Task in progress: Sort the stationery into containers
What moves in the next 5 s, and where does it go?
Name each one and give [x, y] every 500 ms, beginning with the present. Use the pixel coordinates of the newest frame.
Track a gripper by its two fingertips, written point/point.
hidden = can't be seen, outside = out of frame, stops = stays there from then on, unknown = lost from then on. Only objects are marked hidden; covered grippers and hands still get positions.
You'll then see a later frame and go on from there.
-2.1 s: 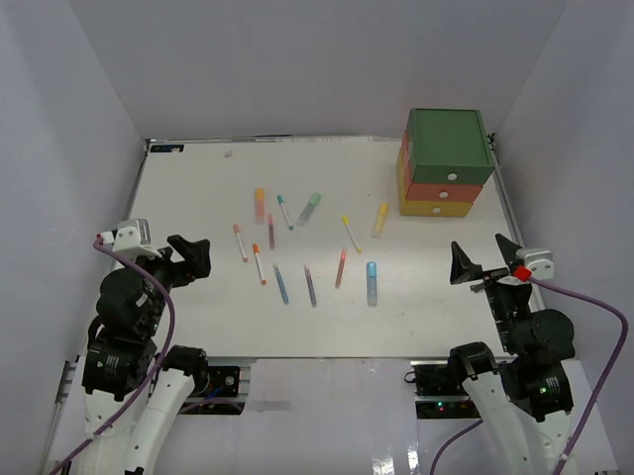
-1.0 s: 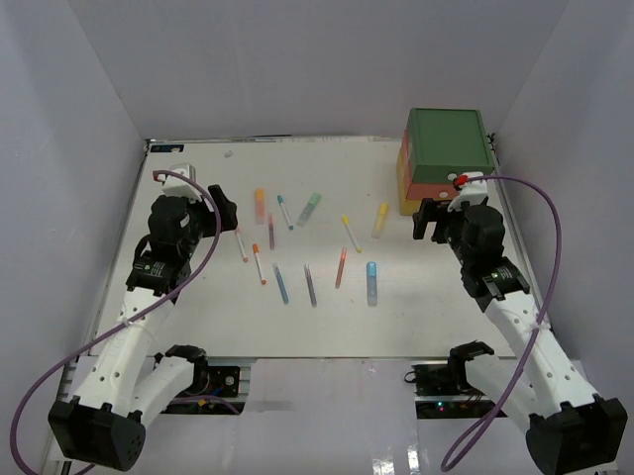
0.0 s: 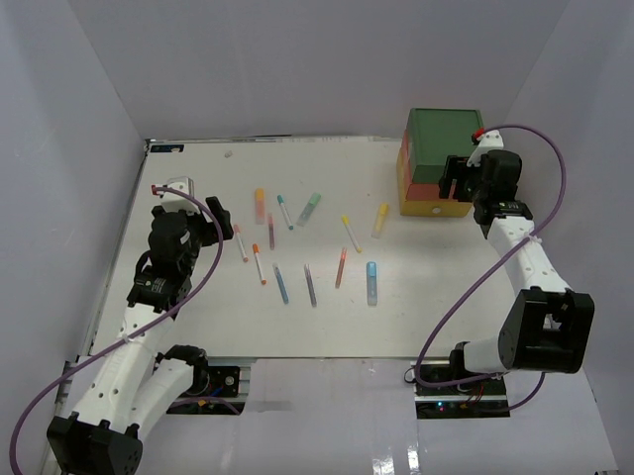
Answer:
green drawer: [452, 174] [452, 174] [452, 174] [452, 175] [452, 178] [454, 186] stops
robot's right gripper: [440, 182]/[467, 182] [441, 180]/[461, 180] [443, 178]/[458, 177] [448, 176]/[455, 176] [450, 184]/[457, 184] [452, 204]/[459, 204] [448, 209]/[461, 209] [441, 210]/[468, 209] [378, 216]/[405, 208] [331, 250]/[354, 243] [332, 261]/[350, 258]

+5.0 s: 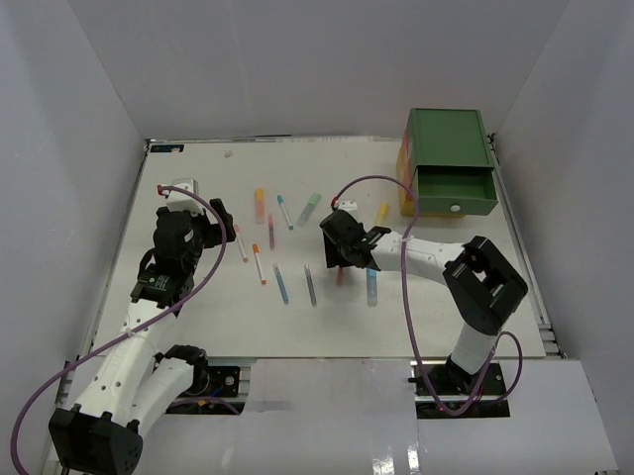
slim orange pen: [342, 267] [345, 264] [338, 239] [401, 205] [449, 180] [455, 182] [453, 192] hidden hidden hidden hidden
robot's right gripper: [332, 259]/[350, 256] [340, 262]/[345, 262] [335, 235]/[337, 235] [424, 167]/[426, 168] [455, 179]/[458, 182] [465, 172]/[468, 178] [453, 164]/[463, 179] [358, 188]/[382, 187] [305, 270]/[325, 260] [304, 288]/[319, 280] [307, 287]/[316, 283]

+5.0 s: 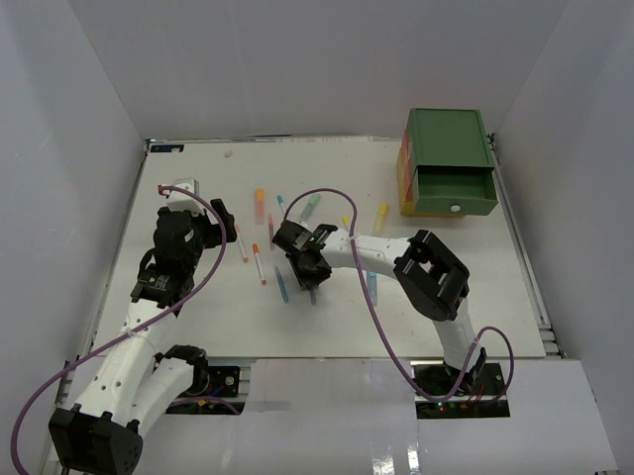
slim purple pen: [310, 285] [313, 282] [383, 187] [453, 176] [452, 190] hidden hidden hidden hidden hidden hidden
slim blue pen: [281, 284] [281, 284] [281, 284] [281, 284] [281, 284] [281, 284] [281, 284] [282, 284] [283, 283] [312, 278] [373, 198]
robot's left gripper: [198, 220]/[231, 216] [198, 220]/[231, 216] [198, 220]/[231, 216] [198, 220]/[231, 216] [198, 220]/[232, 216] [199, 220]/[232, 216] [189, 220]/[222, 213] stops
robot's right gripper: [307, 287]/[316, 283] [312, 279]/[315, 278] [382, 184]/[385, 184] [456, 173]/[459, 176] [455, 170]/[464, 183] [388, 178]/[407, 183] [297, 251]/[315, 244] [277, 279]/[292, 271] [279, 283]/[291, 277] [312, 276]/[313, 275] [363, 194]/[365, 194]

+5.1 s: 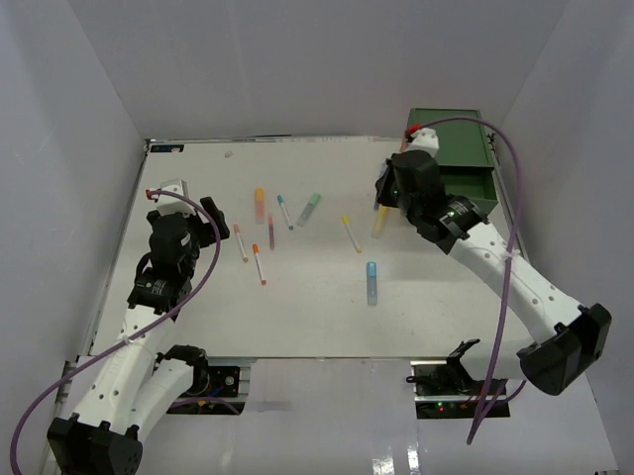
slim blue pen: [380, 187] [443, 178] [458, 182] [450, 184] [449, 190] [452, 195] stops
slim pink pen: [271, 232] [271, 232] [271, 232] [271, 232] [271, 232] [271, 232] [271, 232] [271, 232] [271, 233] [277, 231] [295, 226]
robot's left gripper: [187, 220]/[220, 212] [188, 220]/[222, 213] [189, 220]/[223, 213] [193, 220]/[227, 214] [226, 227]/[255, 222] [246, 233]/[273, 226] [256, 233]/[278, 229] [263, 233]/[275, 232] [272, 231]/[274, 231] [277, 226]/[279, 226] [302, 226]/[304, 227]
robot's right gripper: [379, 184]/[381, 184] [451, 184]/[453, 186] [468, 174]/[469, 176] [456, 171]/[463, 184] [439, 179]/[469, 190] [424, 218]/[455, 219] [416, 230]/[445, 229] [411, 237]/[440, 235] [409, 239]/[438, 238] [391, 245]/[417, 240] [355, 226]/[377, 221]

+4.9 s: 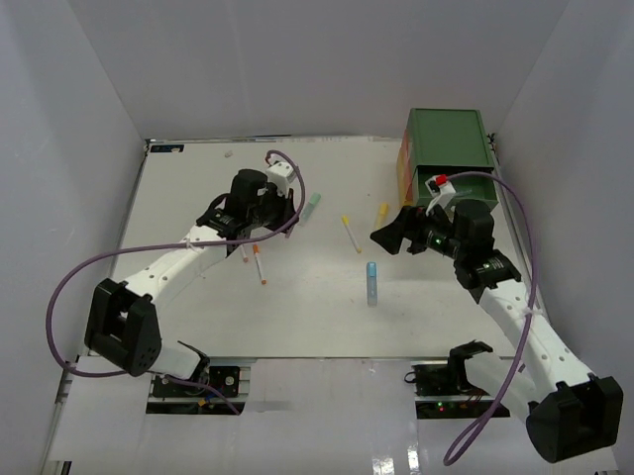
slim pink pen: [291, 222] [305, 236] [304, 237] [304, 237] [304, 237] [365, 205] [436, 185] [454, 185] hidden hidden hidden
robot's left gripper: [296, 217]/[298, 218] [305, 234]/[307, 236] [306, 233]/[307, 235] [307, 233]/[308, 235] [307, 236]/[308, 238] [287, 215]/[311, 236] [245, 202]/[277, 210] [241, 204]/[273, 210] [241, 205]/[273, 211] [239, 204]/[272, 210] [216, 202]/[251, 201]
robot's right gripper: [371, 234]/[394, 229] [326, 218]/[347, 214] [313, 220]/[328, 218] [312, 221]/[319, 220] [311, 223]/[314, 223] [357, 198]/[359, 198] [449, 177]/[452, 178] [463, 181]/[466, 184] [468, 172]/[484, 182] [464, 200]/[482, 206] [447, 213]/[464, 218]

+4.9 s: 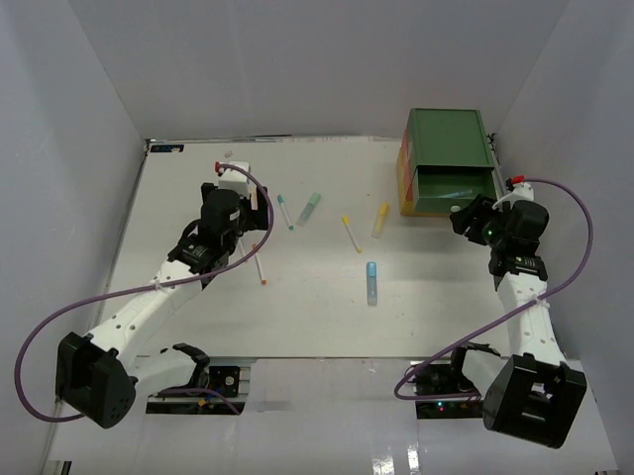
green drawer: [455, 190] [454, 187] [453, 184] [453, 180] [452, 176] stops
robot's left gripper: [227, 201]/[262, 204] [199, 207]/[232, 200] [203, 207]/[234, 200] stops
robot's right gripper: [452, 215]/[468, 220] [440, 205]/[456, 208] [442, 193]/[457, 196] [442, 185]/[457, 188] [441, 180]/[456, 183] [441, 176]/[456, 180] [440, 175]/[455, 179] [441, 192]/[457, 196] [436, 199]/[451, 203] [436, 194]/[449, 197] [437, 193]/[449, 196]

